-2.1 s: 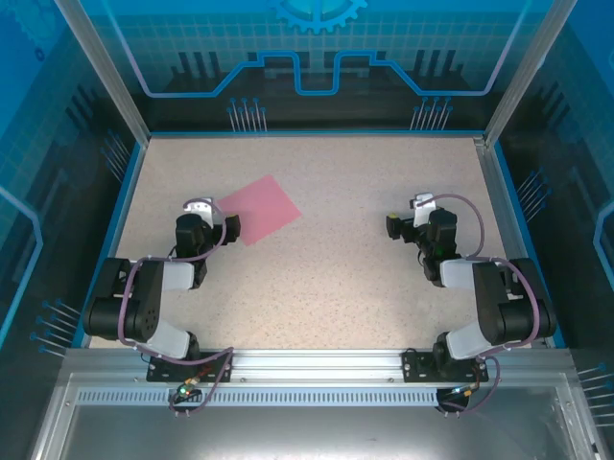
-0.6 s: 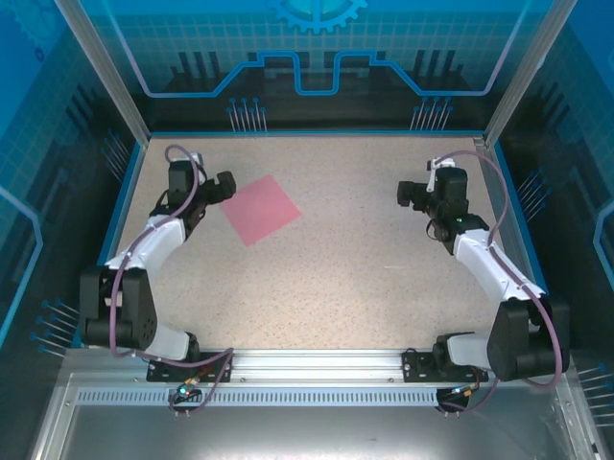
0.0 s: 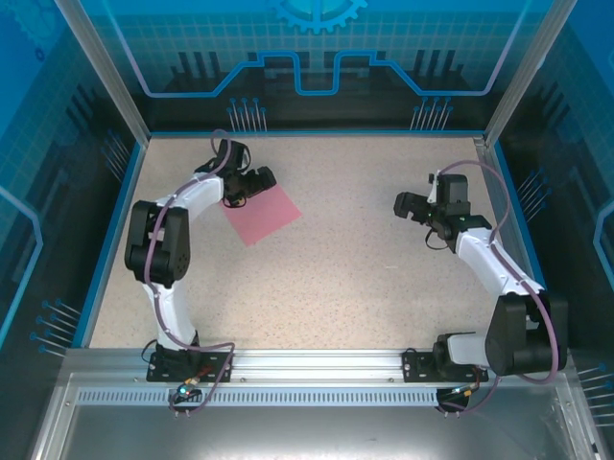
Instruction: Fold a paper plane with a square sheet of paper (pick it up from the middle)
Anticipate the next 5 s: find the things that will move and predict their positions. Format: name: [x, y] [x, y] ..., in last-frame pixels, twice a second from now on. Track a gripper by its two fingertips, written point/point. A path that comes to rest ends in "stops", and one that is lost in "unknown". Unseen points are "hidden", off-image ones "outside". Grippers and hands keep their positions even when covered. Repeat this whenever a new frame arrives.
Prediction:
pink paper sheet: [258, 209] [267, 217] [282, 232] [319, 266] [321, 269] [321, 269] [322, 268] [323, 267] [322, 265] [311, 258] [323, 261]
robot's left gripper: [245, 196]/[269, 184] [254, 213]/[277, 201] [276, 234]/[301, 225] [316, 272]/[343, 262] [269, 235]/[295, 216] [233, 244]/[257, 222] [234, 249]/[259, 227] [235, 249]/[259, 227] [238, 254]/[262, 232] [255, 256]/[279, 236] [277, 258]/[301, 242]
robot's right gripper: [402, 203]/[433, 210] [399, 208]/[429, 218] [386, 208]/[417, 217] [385, 220]/[417, 228] [335, 246]/[368, 243] [310, 269]/[341, 260] [309, 274]/[340, 265] [313, 273]/[340, 266] [321, 264]/[330, 263] [313, 254]/[319, 255] [327, 258]/[338, 260]

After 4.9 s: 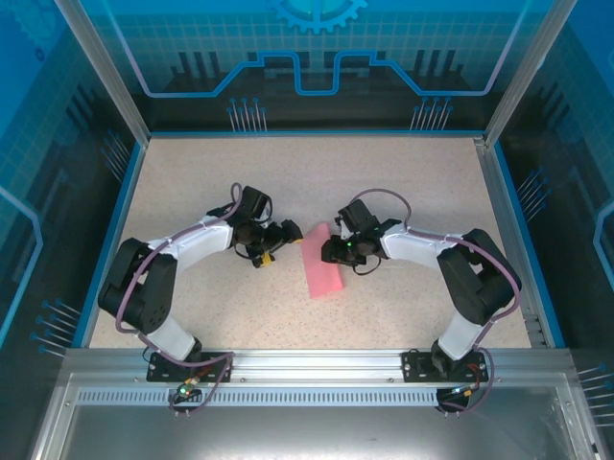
pink paper sheet: [321, 261] [327, 261] [333, 261] [338, 262] [342, 263] stops
robot's left gripper: [274, 258]/[299, 242] [283, 260]/[307, 245] [291, 258]/[312, 244] [295, 257]/[313, 246] [300, 257]/[317, 247] [303, 257]/[319, 248] [311, 257]/[323, 250] [319, 256]/[330, 251] [328, 257]/[335, 254] [332, 259]/[337, 257] [331, 264]/[334, 262]
robot's right gripper: [324, 258]/[334, 259] [335, 261]/[348, 262] [339, 260]/[356, 262] [346, 259]/[358, 261] [351, 264]/[363, 267] stops

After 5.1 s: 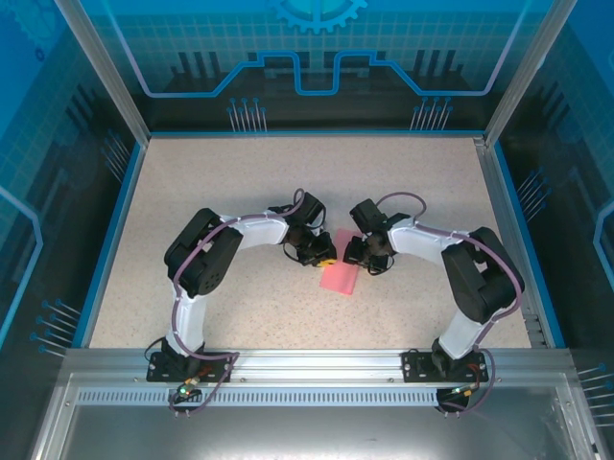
robot's right gripper: [350, 261]/[365, 266] [346, 244]/[356, 248] [341, 258]/[341, 258] [346, 267]/[346, 267] [358, 267]/[359, 267] [353, 251]/[354, 251] [352, 257]/[353, 257] [367, 247]/[368, 247] [350, 249]/[351, 249] [366, 237]/[366, 237] [369, 226]/[369, 227]

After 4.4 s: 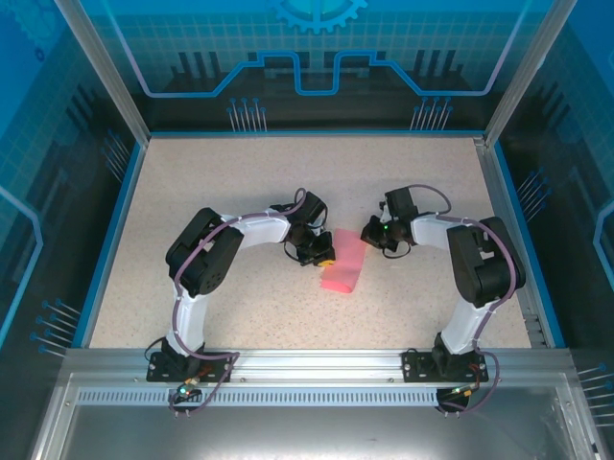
pink paper sheet: [345, 261] [345, 260] [344, 260] [344, 260] [344, 261] [344, 262] [345, 261] [344, 262] [339, 260] [329, 254] [331, 252]
robot's left gripper: [330, 265]/[330, 265] [330, 265]/[330, 265] [330, 265]/[330, 265] [330, 266]/[330, 266] [330, 266]/[330, 266] [330, 266]/[330, 266] [330, 266]/[330, 266] [330, 264]/[332, 264] [326, 261]/[331, 259] [307, 261]/[313, 258] [300, 259]/[308, 254]
robot's right gripper: [363, 239]/[364, 239] [370, 229]/[371, 229] [353, 266]/[354, 267] [350, 281]/[351, 281] [352, 288]/[353, 288] [343, 279]/[343, 279] [348, 293]/[349, 294] [347, 268]/[348, 269] [343, 267]/[344, 267] [325, 249]/[326, 249] [335, 254]/[336, 255]

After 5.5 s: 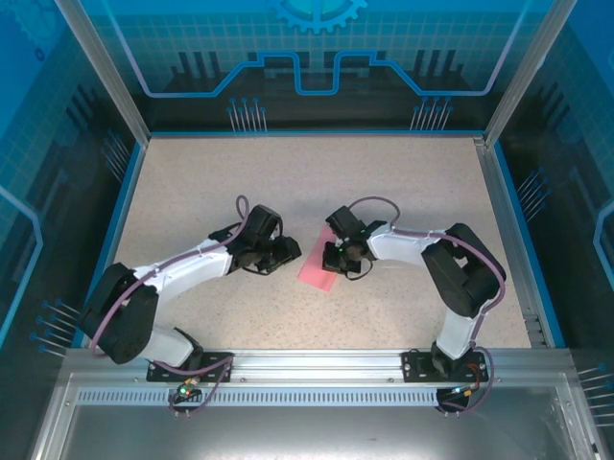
pink paper sheet: [325, 258] [313, 254] stops
robot's left gripper: [285, 261]/[297, 254] [291, 268]/[299, 263] [312, 269]/[315, 267] [316, 268]/[318, 267] [316, 270]/[317, 270] [312, 271]/[313, 270] [313, 271]/[313, 271] [313, 270]/[313, 270] [313, 270]/[313, 270] [312, 271]/[313, 270] [322, 264]/[323, 263]
robot's right gripper: [327, 269]/[328, 269] [309, 263]/[309, 263] [320, 259]/[320, 259] [320, 260]/[320, 260] [320, 259]/[320, 259] [319, 261]/[319, 261] [325, 257]/[325, 257] [346, 238]/[346, 238] [333, 240]/[333, 240] [329, 252]/[329, 252] [329, 252]/[329, 252]

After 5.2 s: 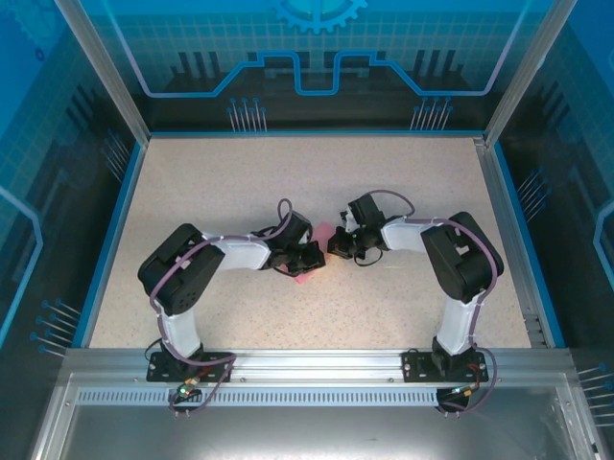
robot's left gripper: [321, 266]/[322, 265] [315, 272]/[316, 272] [306, 282]/[307, 281] [286, 273]/[295, 269] [244, 251]/[259, 238] [239, 253]/[256, 237] [241, 254]/[260, 237] [262, 267]/[282, 253] [281, 280]/[301, 268] [290, 288]/[311, 277] [298, 288]/[318, 279]
robot's right gripper: [329, 252]/[329, 252] [329, 252]/[329, 252] [329, 253]/[329, 253] [328, 247]/[328, 247] [292, 250]/[293, 249] [295, 267]/[296, 266] [311, 261]/[320, 257] [317, 253]/[329, 252] [321, 244]/[333, 244] stops

